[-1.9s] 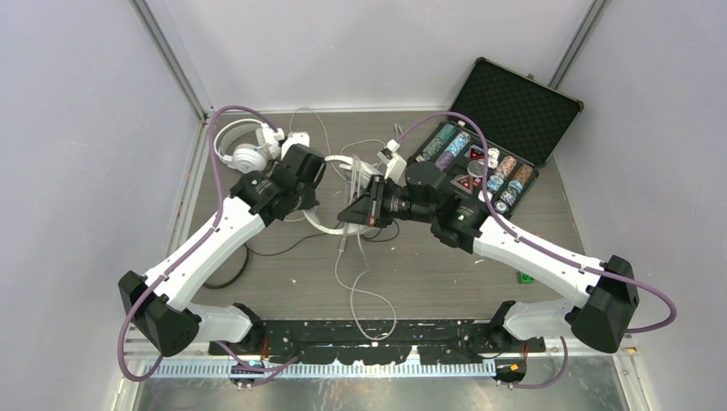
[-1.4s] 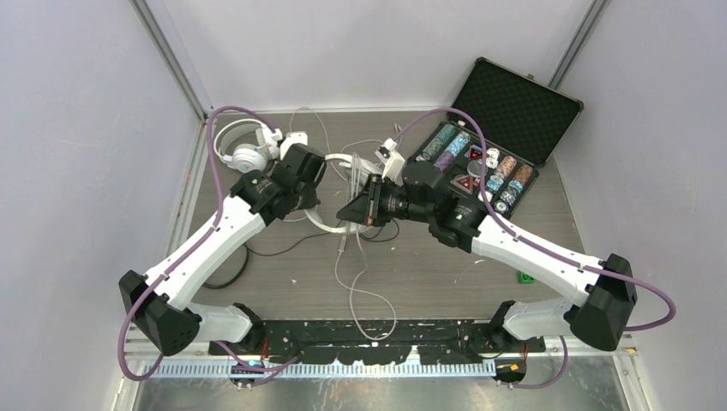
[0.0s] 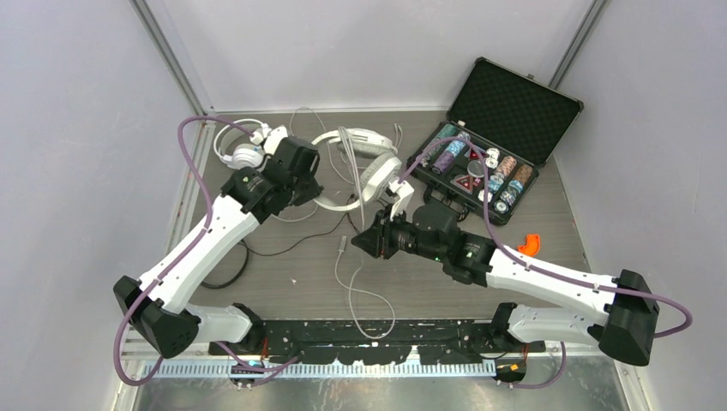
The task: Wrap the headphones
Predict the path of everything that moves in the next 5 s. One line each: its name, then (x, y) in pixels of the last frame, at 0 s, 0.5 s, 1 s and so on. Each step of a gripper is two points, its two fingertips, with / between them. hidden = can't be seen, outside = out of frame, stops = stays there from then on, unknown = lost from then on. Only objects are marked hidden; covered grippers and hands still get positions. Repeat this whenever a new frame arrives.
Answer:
off-white headphones with grey cable: (357, 169) (356, 158) (356, 151) (357, 150) (359, 156) (361, 198) (358, 225) (349, 233) (340, 240) (333, 238) (329, 234)
robot's left gripper: (312, 188)/(315, 187) (313, 178)/(316, 177) (314, 174)/(317, 172) (315, 170)/(318, 168) (326, 176)/(328, 174) (331, 200)/(334, 200) (327, 218)/(329, 220) (327, 197)/(328, 200) (331, 189)/(332, 193) (323, 188)/(324, 191) (309, 188)/(312, 191)
robot's right gripper: (353, 239)/(357, 237) (352, 241)/(361, 235) (346, 250)/(358, 243) (336, 271)/(344, 265) (359, 251)/(359, 251) (382, 221)/(382, 221) (387, 219)/(388, 219) (391, 249)/(392, 248) (385, 248)/(386, 248) (371, 244)/(371, 244) (358, 233)/(358, 233)

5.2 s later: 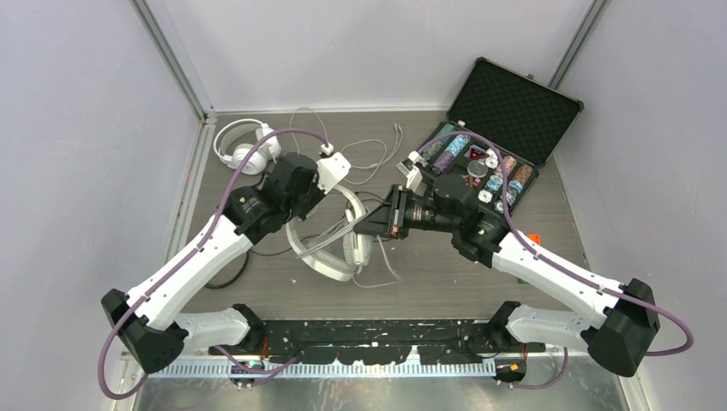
off-white headphones with grey cable: (329, 233) (335, 224) (341, 215) (346, 210) (350, 203) (353, 192) (357, 180) (359, 169) (360, 161) stops
robot's left gripper: (306, 192)/(308, 194) (303, 192)/(306, 194) (302, 191)/(306, 192) (305, 196)/(308, 197) (308, 198)/(311, 199) (310, 194)/(313, 194) (311, 187)/(314, 186) (311, 182)/(315, 181) (314, 175)/(317, 174) stops
robot's right gripper: (354, 230)/(355, 230) (352, 221)/(352, 221) (352, 219)/(353, 219) (350, 214)/(351, 214) (348, 211)/(349, 211) (344, 221)/(345, 222) (350, 226)/(353, 225) (356, 229)/(358, 227) (358, 245)/(366, 237) (361, 255)/(371, 245) (370, 265)/(375, 260)

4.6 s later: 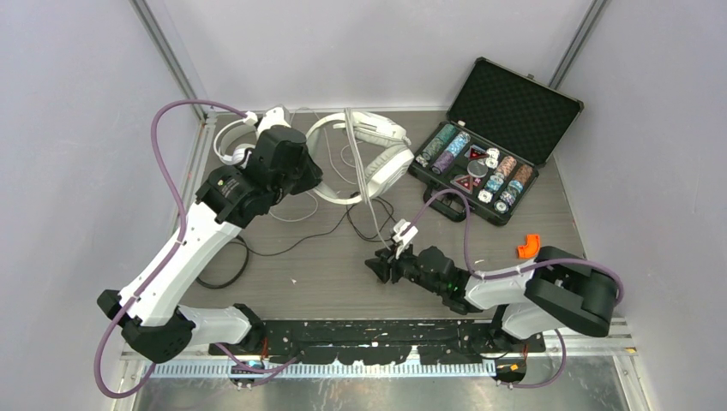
off-white headphones with grey cable: (360, 158) (360, 158) (364, 166) (348, 227) (335, 268) (340, 255) (345, 242) (349, 238) (353, 238) (356, 244) (357, 248)
robot's left gripper: (315, 171)/(319, 170) (316, 171)/(319, 170) (324, 178)/(328, 177) (331, 199)/(334, 199) (320, 232)/(321, 235) (308, 223)/(310, 226) (312, 208)/(315, 211) (309, 209)/(312, 211) (315, 217)/(318, 219) (318, 226)/(321, 228) (319, 232)/(322, 234)
robot's right gripper: (366, 260)/(374, 251) (372, 264)/(374, 262) (372, 259)/(373, 257) (371, 255)/(373, 254) (382, 266)/(383, 266) (382, 247)/(383, 247) (385, 224)/(386, 225) (381, 216)/(382, 217) (380, 215)/(382, 216) (382, 223)/(384, 225) (382, 230)/(383, 231)

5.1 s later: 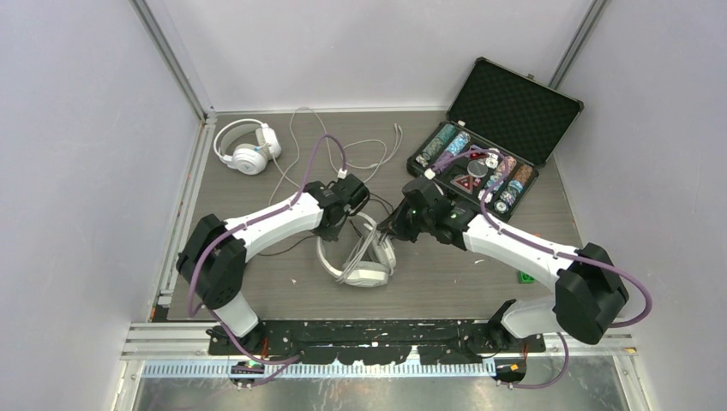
off-white headphones with grey cable: (357, 249) (361, 247) (366, 246) (371, 240) (375, 230) (377, 229) (382, 230) (389, 230) (404, 232) (448, 240) (464, 243)
robot's left gripper: (319, 233)/(322, 235) (321, 234)/(324, 235) (330, 236)/(333, 236) (334, 233)/(337, 233) (336, 224)/(339, 225) (338, 224)/(341, 224) (340, 225)/(344, 225) (344, 231)/(347, 231) (365, 227)/(368, 228) (413, 235)/(416, 235) (430, 237)/(434, 238)
robot's right gripper: (380, 230)/(381, 231) (371, 235)/(373, 237) (375, 239)/(377, 241) (373, 238)/(378, 241) (381, 239)/(390, 244) (392, 214)/(397, 216) (387, 218)/(389, 218) (391, 222)/(392, 223) (406, 207)/(411, 209) (457, 193)/(469, 203) (461, 195)/(476, 207)

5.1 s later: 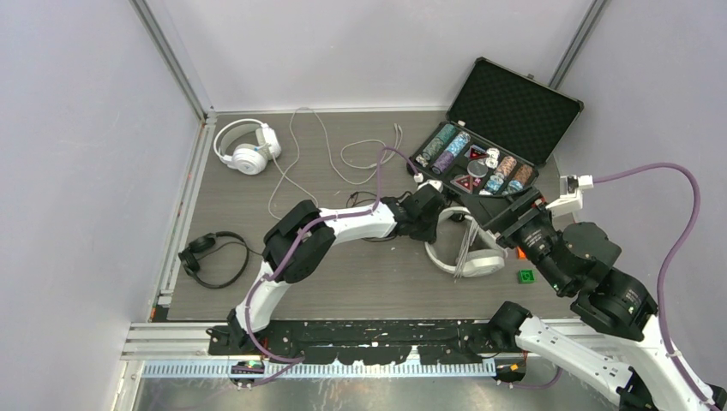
white headset with blue-tipped microphone: (248, 146) (248, 146) (248, 146) (248, 146) (247, 148) (247, 149) (248, 152) (259, 165) (262, 165) (263, 163) (265, 158)
robot's left gripper: (430, 237)/(434, 238) (427, 233)/(440, 236) (396, 214)/(429, 219) (282, 204)/(316, 196) (210, 151)/(230, 135) (217, 153)/(230, 139) (226, 174)/(233, 168) (238, 182)/(256, 169) (217, 167)/(239, 158) (225, 173)/(243, 166) (236, 168)/(237, 167)
robot's right gripper: (461, 195)/(476, 207) (454, 194)/(469, 206) (431, 203)/(448, 216) (416, 213)/(437, 227) (407, 219)/(429, 229) (404, 217)/(428, 226) (398, 218)/(423, 227) (397, 216)/(422, 224) (397, 214)/(421, 221) stops

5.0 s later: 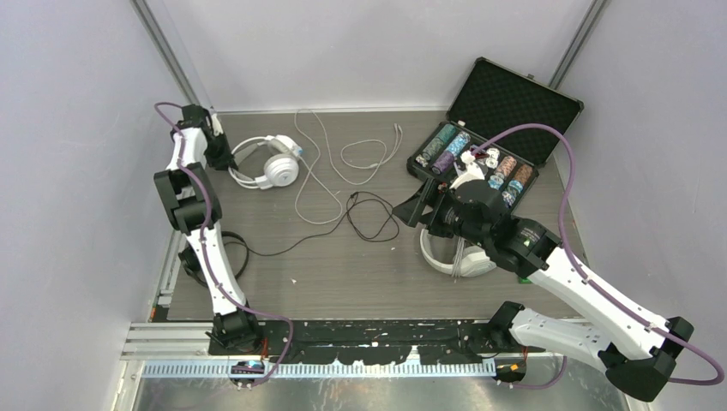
white headset with blue-tipped microphone: (265, 162) (265, 120) (275, 115) (296, 130) (321, 152) (321, 143) (323, 148) (336, 182) (344, 209) (353, 230) (345, 241)
robot's left gripper: (234, 169)/(237, 168) (228, 129)/(229, 129) (232, 112)/(233, 112) (267, 141)/(268, 141) (288, 145)/(289, 144) (291, 136)/(291, 136) (304, 138)/(304, 138) (329, 165)/(329, 165) (334, 193)/(334, 193) (342, 210)/(343, 210) (319, 211)/(320, 212)
robot's right gripper: (395, 210)/(420, 217) (398, 210)/(422, 217) (397, 192)/(421, 191) (371, 201)/(392, 181) (346, 209)/(359, 185) (331, 223)/(339, 201) (331, 210)/(331, 209) (340, 184)/(340, 184) (351, 169)/(352, 169) (348, 170)/(348, 170) (368, 178)/(368, 177)

